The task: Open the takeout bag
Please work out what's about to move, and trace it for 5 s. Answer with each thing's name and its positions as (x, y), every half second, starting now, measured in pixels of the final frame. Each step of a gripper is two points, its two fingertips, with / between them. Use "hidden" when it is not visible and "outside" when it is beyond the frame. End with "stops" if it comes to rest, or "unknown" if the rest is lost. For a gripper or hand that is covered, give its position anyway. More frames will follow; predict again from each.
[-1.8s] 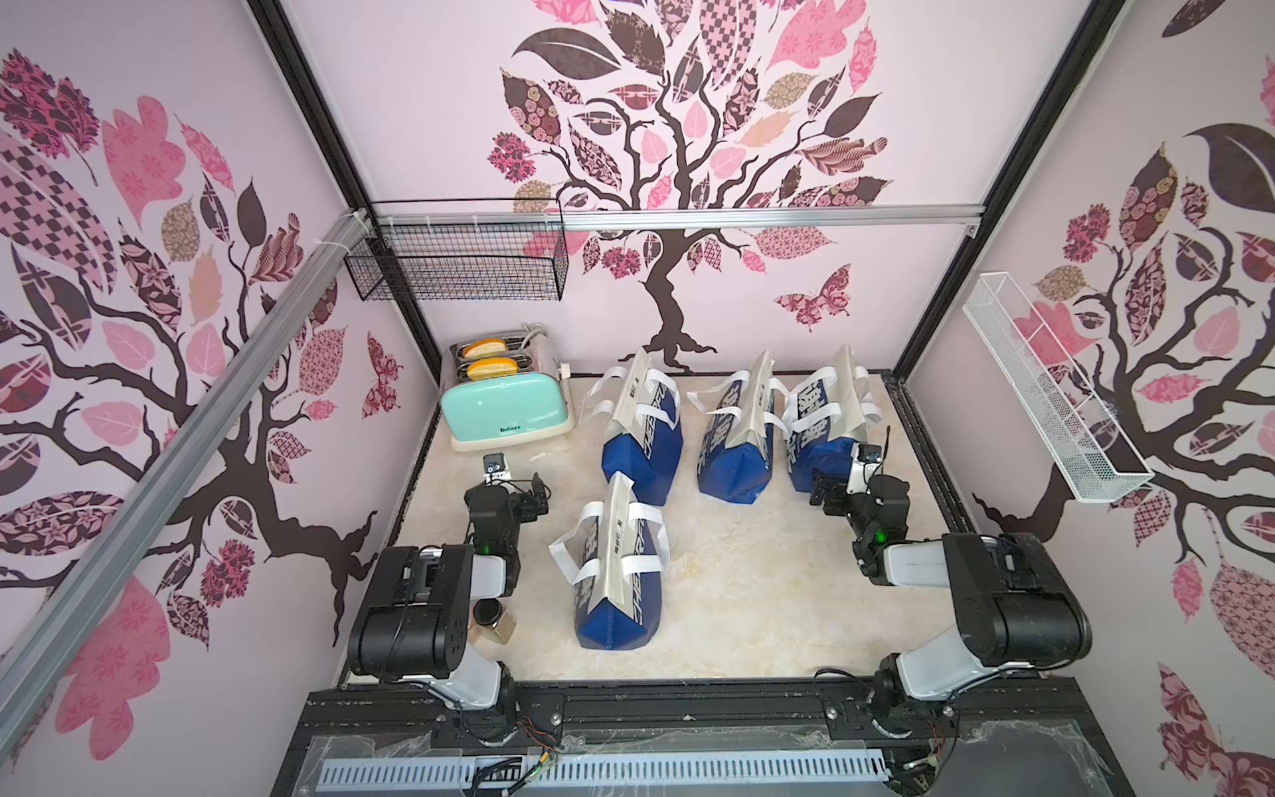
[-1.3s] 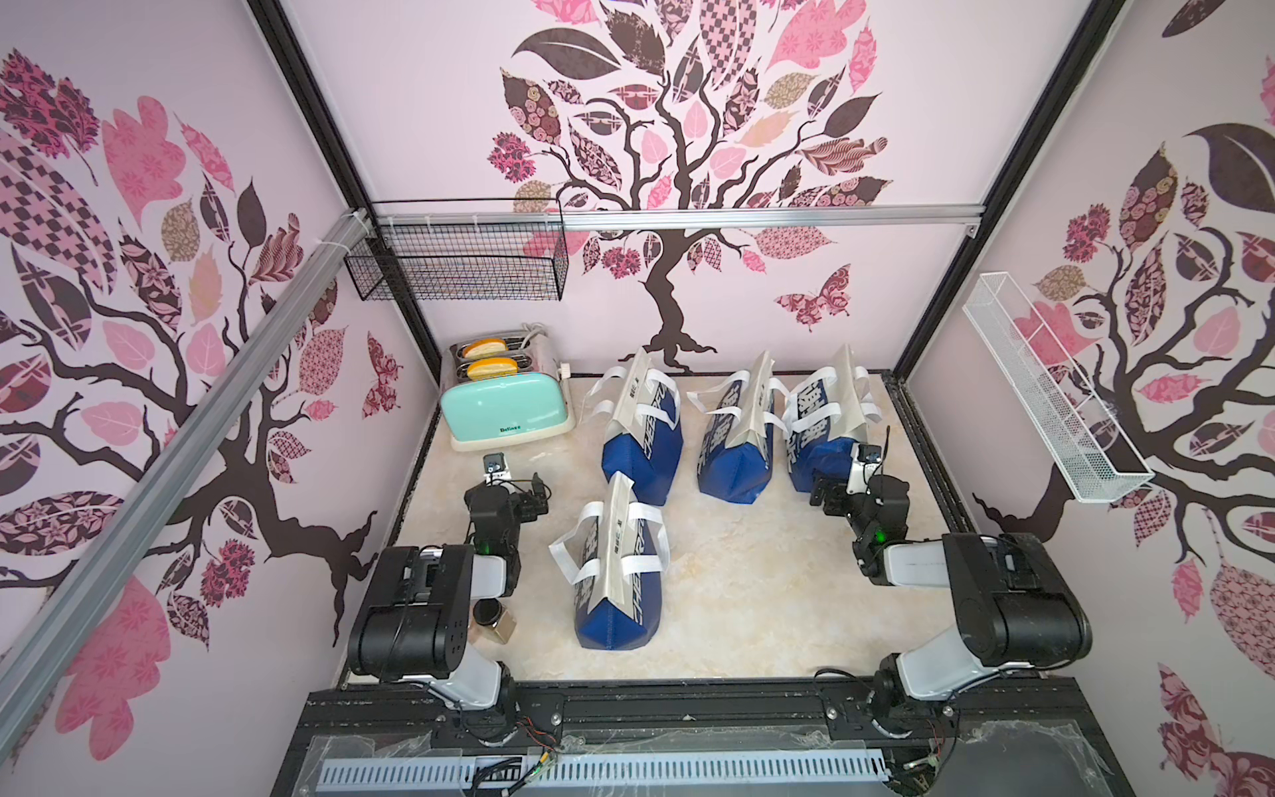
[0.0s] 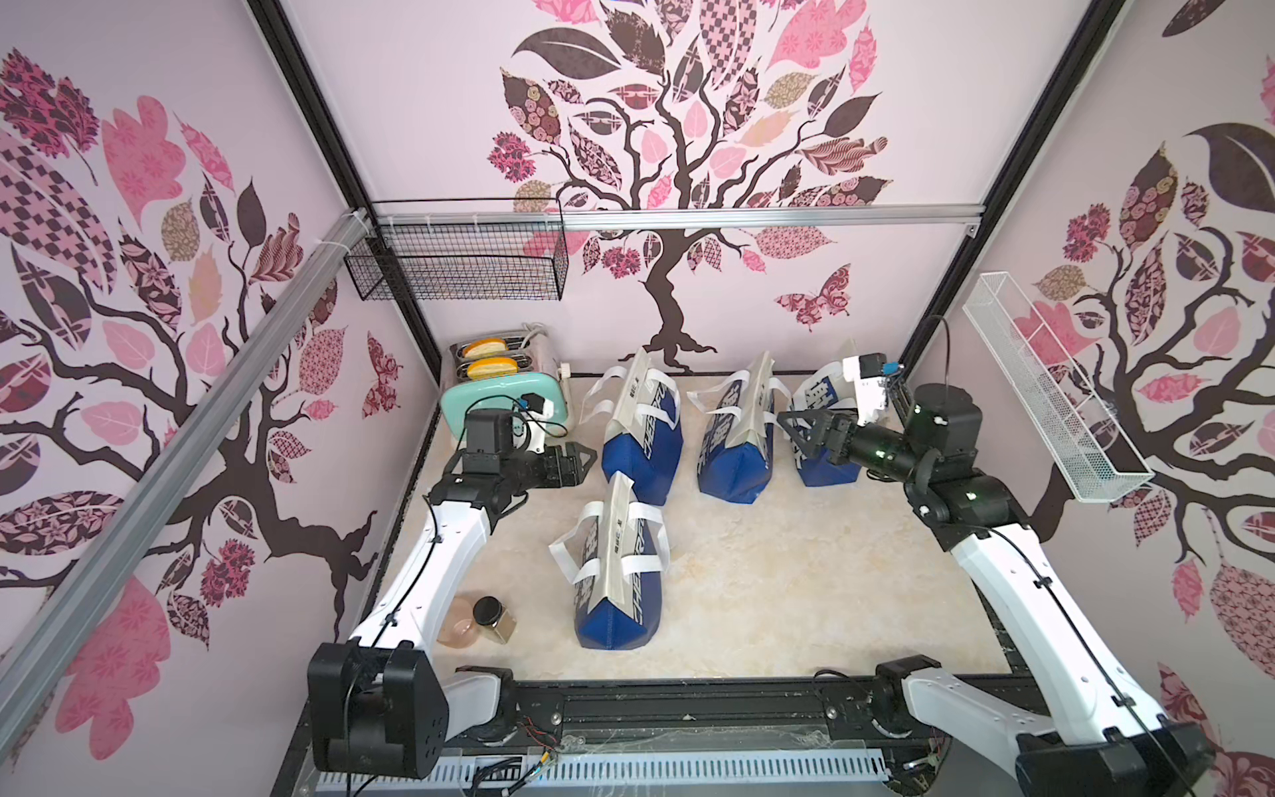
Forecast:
robot's left gripper: (561, 455)/(595, 455) (577, 449)/(606, 448) (593, 427)/(618, 427) (605, 414)/(622, 414) (611, 414)/(620, 414) (616, 415)/(617, 415) (620, 417)/(620, 418) (625, 419)/(625, 419) (629, 424)/(629, 424) stops
robot's right gripper: (776, 418)/(802, 410) (733, 423)/(759, 407) (680, 431)/(709, 390) (650, 422)/(666, 389) (625, 450)/(638, 420) (634, 438)/(651, 404) (640, 437)/(654, 406) (650, 418)/(666, 387) (646, 424)/(660, 395) (641, 422)/(654, 395) (634, 423)/(641, 409)

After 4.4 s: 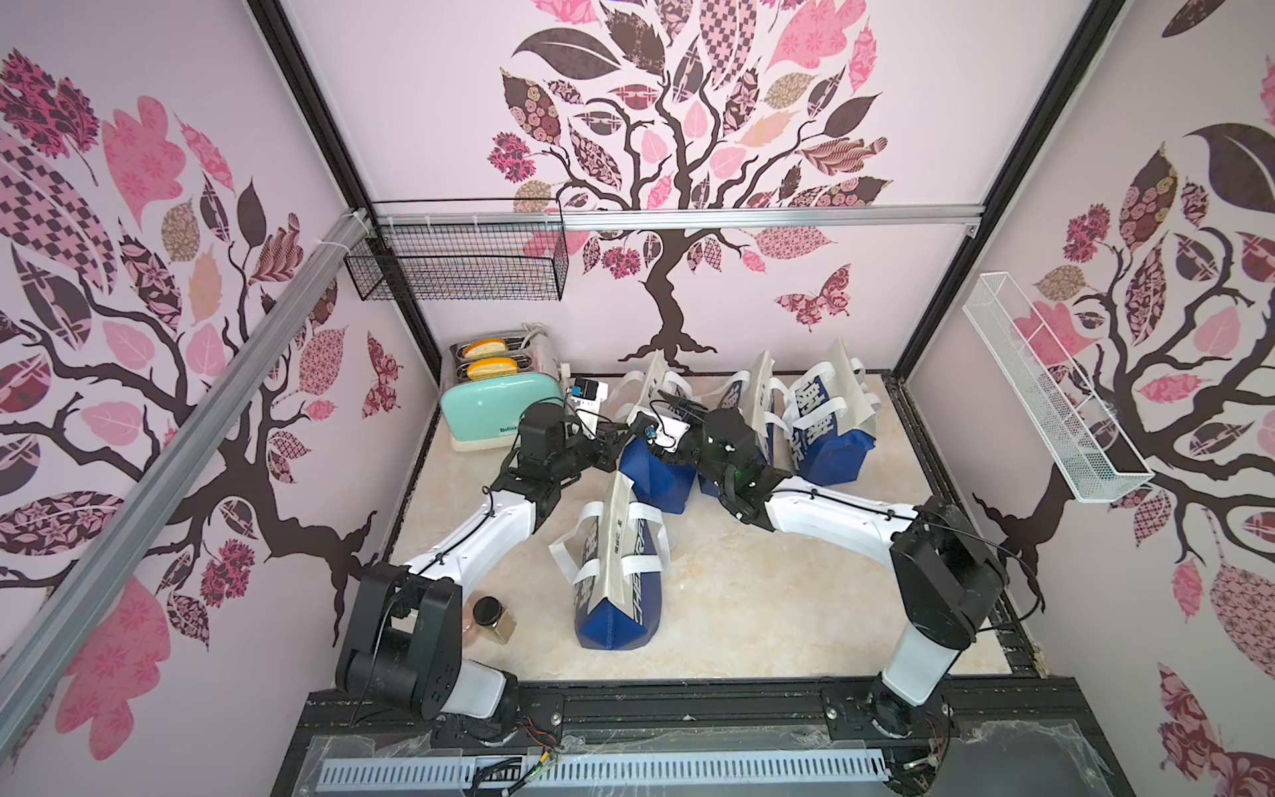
robot's left gripper: (633, 427)/(634, 427) (633, 427)/(634, 427) (632, 424)/(633, 424) (613, 420)/(643, 429) (601, 430)/(629, 436) (613, 433)/(642, 434) (624, 424)/(625, 424) stops
robot's right gripper: (643, 421)/(656, 393) (635, 424)/(643, 406) (633, 412)/(633, 410) (630, 391)/(630, 391) (627, 376)/(627, 376) (623, 385)/(623, 385) (629, 393)/(629, 393) (627, 394)/(627, 393) (630, 413)/(635, 402) (619, 409)/(629, 394) (619, 400)/(628, 388)

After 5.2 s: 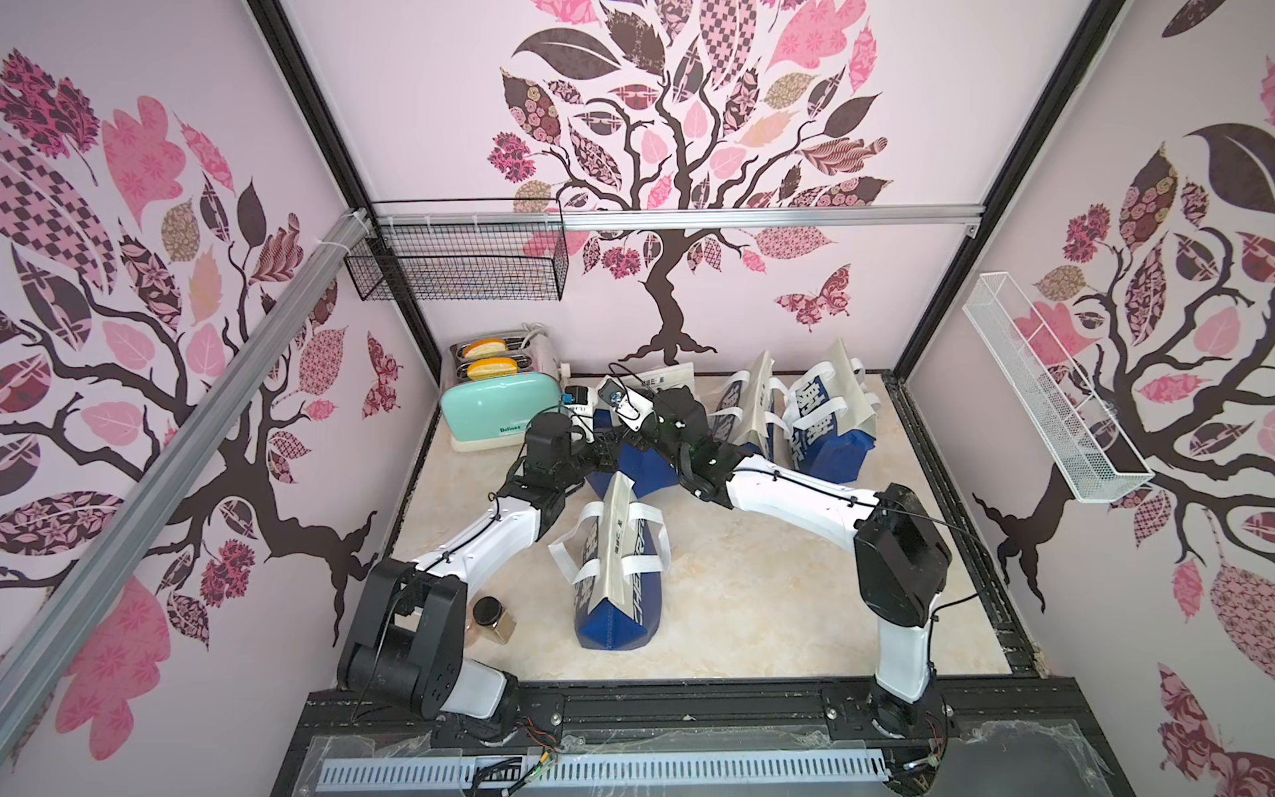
robot's right gripper: (621, 396)/(628, 387) (624, 385)/(624, 385) (629, 383)/(629, 383) (639, 356)/(639, 356) (642, 410)/(656, 383) (626, 418)/(641, 391) (616, 414)/(630, 389) (613, 401)/(622, 386) (614, 403)/(619, 394) (608, 397)/(617, 382) (616, 410)/(633, 384)

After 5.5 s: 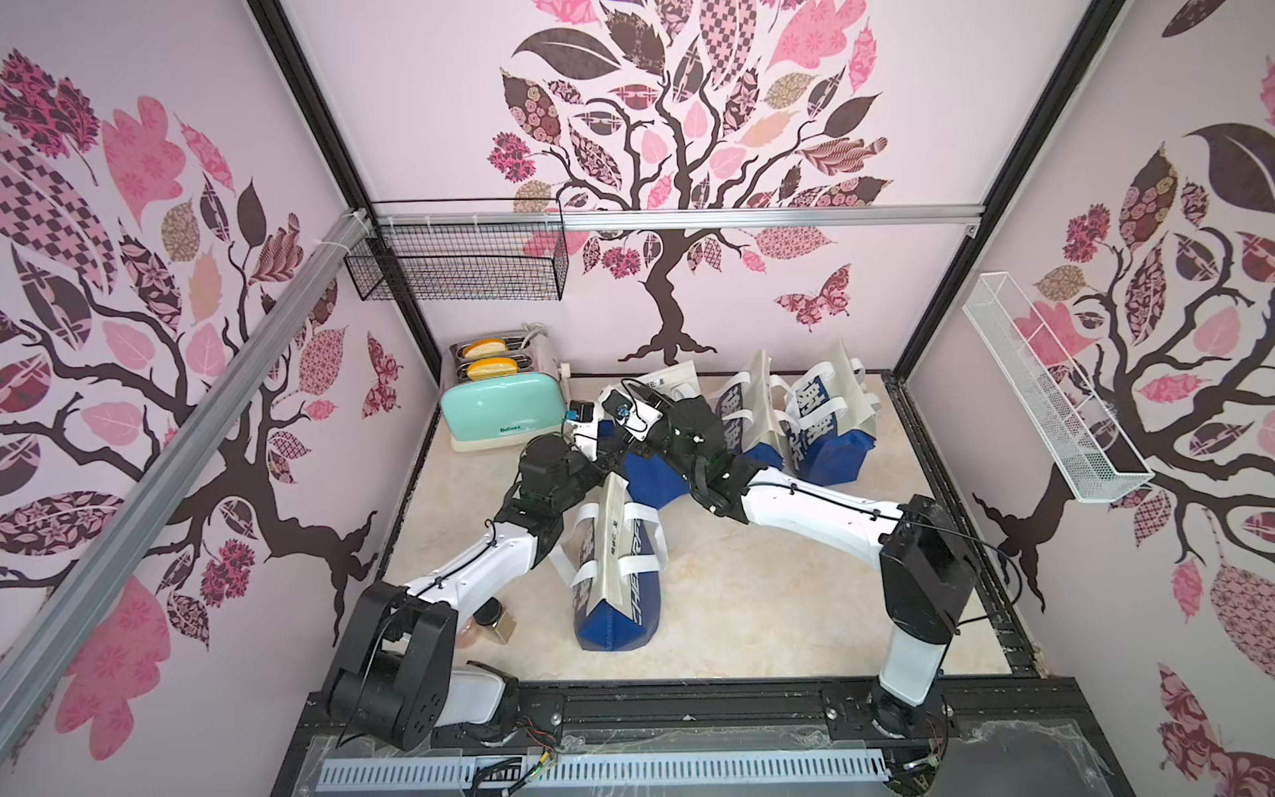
robot's left gripper: (633, 438)/(634, 438) (635, 442)/(635, 442) (630, 443)/(631, 443) (623, 436)/(624, 436) (608, 428)/(609, 428) (614, 431)/(614, 431) (612, 436)/(613, 436) (610, 441)/(611, 441) stops
robot's right gripper: (612, 409)/(627, 386) (612, 398)/(615, 394) (614, 393)/(614, 393) (627, 384)/(627, 384) (623, 371)/(623, 370) (630, 374)/(631, 374) (628, 381)/(636, 371) (631, 404)/(645, 387) (624, 403)/(639, 383) (620, 391)/(633, 373) (620, 384)/(621, 383)

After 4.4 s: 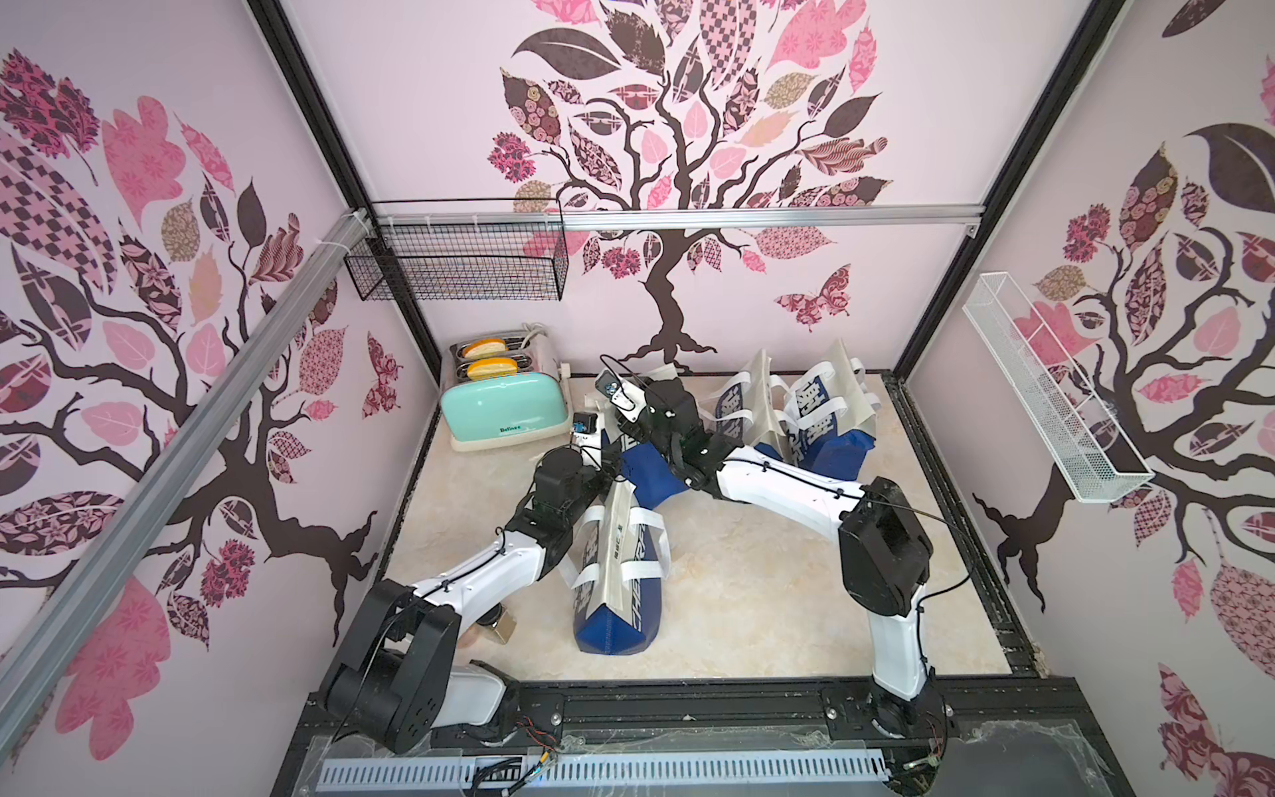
robot's left gripper: (620, 444)/(621, 444) (617, 447)/(618, 447) (606, 437)/(607, 437) (593, 420)/(594, 420) (596, 431)/(597, 431) (603, 438)/(604, 438) stops
robot's right gripper: (621, 394)/(634, 375) (620, 385)/(621, 384) (630, 378)/(630, 378) (622, 362)/(622, 361) (634, 374)/(634, 374) (642, 378)/(646, 369) (641, 388)/(651, 371) (646, 393)/(662, 372) (648, 399)/(666, 378) (644, 399)/(662, 380) (647, 395)/(647, 395)

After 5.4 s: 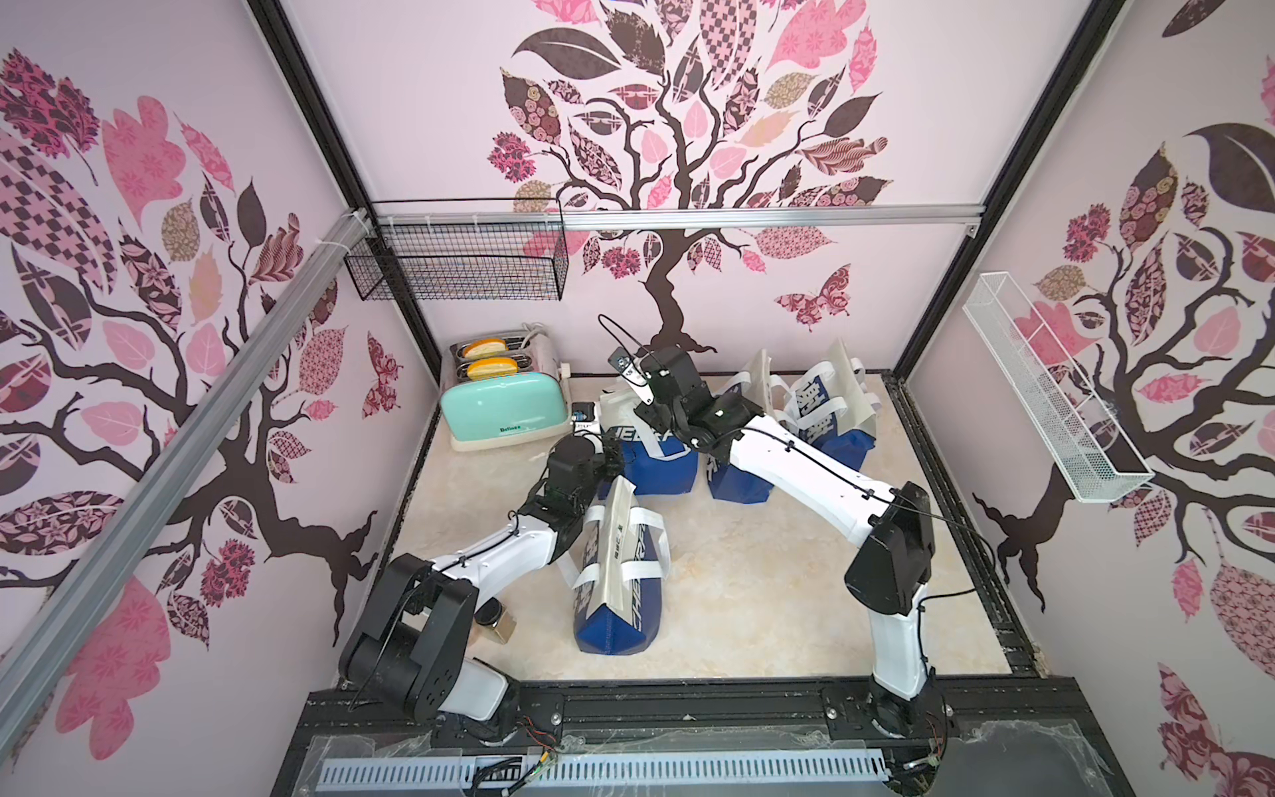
robot's right gripper: (655, 380)/(655, 379) (648, 379)/(649, 379) (678, 409)/(697, 389) (646, 411)/(669, 389) (637, 402)/(657, 382) (637, 390)/(654, 373) (641, 381)/(641, 381) (644, 378)/(644, 377) (644, 357)/(644, 356) (640, 362)/(640, 362) (668, 386)/(672, 379)

